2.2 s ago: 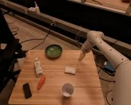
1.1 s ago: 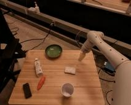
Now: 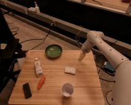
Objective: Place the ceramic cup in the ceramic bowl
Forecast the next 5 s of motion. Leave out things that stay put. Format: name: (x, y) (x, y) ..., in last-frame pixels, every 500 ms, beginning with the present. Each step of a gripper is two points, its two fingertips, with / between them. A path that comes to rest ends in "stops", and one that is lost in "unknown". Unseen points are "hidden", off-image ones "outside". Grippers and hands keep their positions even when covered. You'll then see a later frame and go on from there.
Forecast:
white cup: (68, 90) (68, 90) (68, 90) (68, 90) (68, 90) (68, 90) (68, 90) (67, 89) (67, 85) (67, 73) (68, 57)
robot's right gripper: (79, 62)/(81, 52) (79, 64)/(80, 54) (79, 71)/(78, 60) (78, 76)/(77, 64) (78, 76)/(77, 65) (74, 82)/(73, 69) (68, 89)/(67, 75) (65, 87)/(64, 81) (66, 82)/(66, 82) (67, 71)/(67, 70) (70, 55)/(70, 54)

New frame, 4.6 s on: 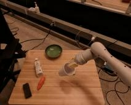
white cup: (67, 70) (68, 53) (68, 52) (65, 48) (59, 44) (54, 42) (54, 42) (54, 44) (55, 47) (55, 49) (55, 50)
robot's right gripper: (68, 67)/(68, 67) (70, 52)/(70, 51) (69, 50)/(69, 49) (67, 47)/(67, 47) (60, 43)/(60, 42) (54, 40)/(54, 39) (55, 40)/(55, 39) (54, 41)/(54, 40) (55, 45)/(55, 44) (56, 47)/(56, 47) (55, 51)/(56, 46)

